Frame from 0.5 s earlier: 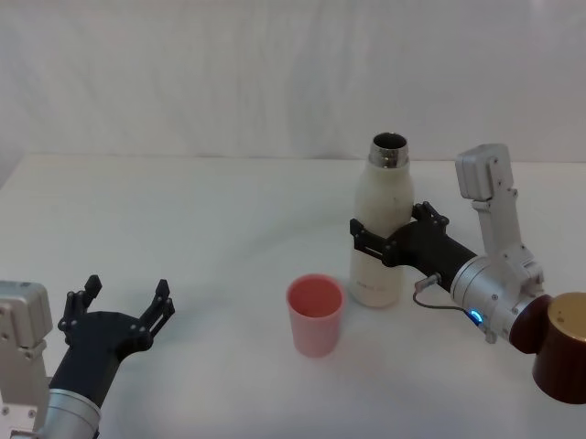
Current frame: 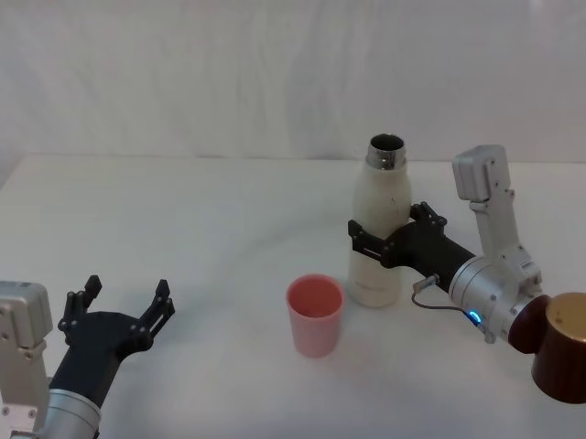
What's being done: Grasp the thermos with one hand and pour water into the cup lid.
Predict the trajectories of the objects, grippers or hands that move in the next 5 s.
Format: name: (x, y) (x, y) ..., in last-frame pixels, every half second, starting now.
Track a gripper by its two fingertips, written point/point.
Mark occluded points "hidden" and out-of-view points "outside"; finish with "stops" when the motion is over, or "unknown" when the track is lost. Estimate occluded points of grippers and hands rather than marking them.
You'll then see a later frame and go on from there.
robot's right gripper: (352, 227)/(398, 209) (351, 229)/(397, 210) (350, 231)/(398, 211) (350, 230)/(398, 210) (352, 231)/(400, 211) (364, 235)/(413, 215) (367, 242)/(415, 220) (376, 253)/(426, 232) (370, 270)/(421, 245) (344, 279)/(394, 253) (339, 281)/(389, 254)

